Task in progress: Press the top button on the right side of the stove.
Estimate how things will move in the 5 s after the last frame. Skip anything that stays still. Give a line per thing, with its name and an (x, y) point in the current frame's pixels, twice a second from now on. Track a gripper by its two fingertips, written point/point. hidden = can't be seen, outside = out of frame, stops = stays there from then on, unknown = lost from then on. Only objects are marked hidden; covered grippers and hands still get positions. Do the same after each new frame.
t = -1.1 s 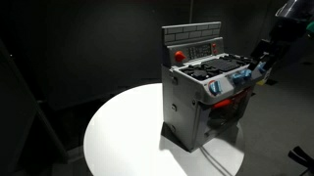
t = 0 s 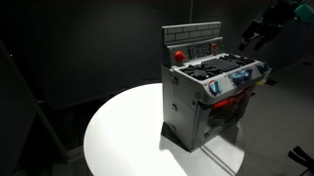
black robot gripper: (241, 49)/(257, 49) (232, 44)/(248, 43) (224, 45)/(240, 44) (220, 46)/(236, 44) (217, 46)/(233, 44) (215, 46)/(232, 45) (215, 47)/(232, 45) (216, 47)/(233, 45) (222, 47)/(239, 44) (235, 48)/(252, 45) (246, 49)/(263, 46)

